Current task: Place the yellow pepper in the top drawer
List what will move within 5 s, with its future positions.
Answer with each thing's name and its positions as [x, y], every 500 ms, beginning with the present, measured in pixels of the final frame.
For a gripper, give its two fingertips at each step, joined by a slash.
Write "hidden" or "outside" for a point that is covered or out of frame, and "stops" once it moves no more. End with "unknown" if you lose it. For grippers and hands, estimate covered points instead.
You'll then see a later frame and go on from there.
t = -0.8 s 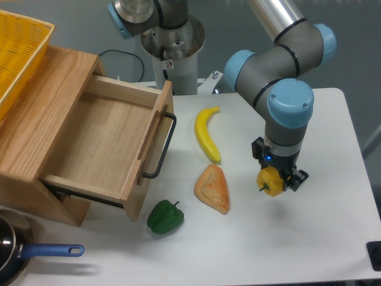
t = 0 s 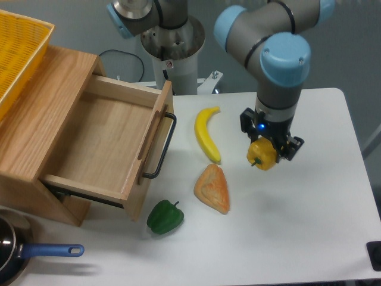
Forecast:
yellow bell pepper: [263, 153] [237, 136] [220, 120] [197, 111] [164, 107] [132, 106] [109, 112] [100, 118] [102, 126] [102, 132] [104, 136]
gripper: [275, 154]/[265, 148] [242, 144]/[230, 139] [230, 126]/[218, 121] [210, 116]/[198, 111] [172, 119]/[160, 114] [145, 116]/[133, 112] [117, 119]/[105, 114] [114, 127]/[102, 123] [116, 133]/[104, 129] [115, 139]/[103, 135] [118, 143]/[105, 138]

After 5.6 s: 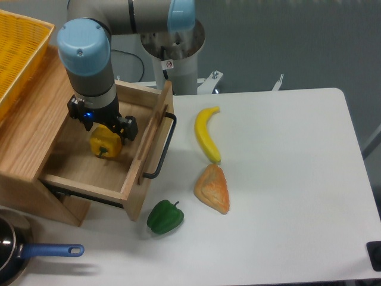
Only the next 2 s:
gripper: [128, 145]/[95, 133] [126, 143]/[93, 131] [119, 125]/[84, 113] [150, 126]/[112, 114] [231, 130]/[192, 120]

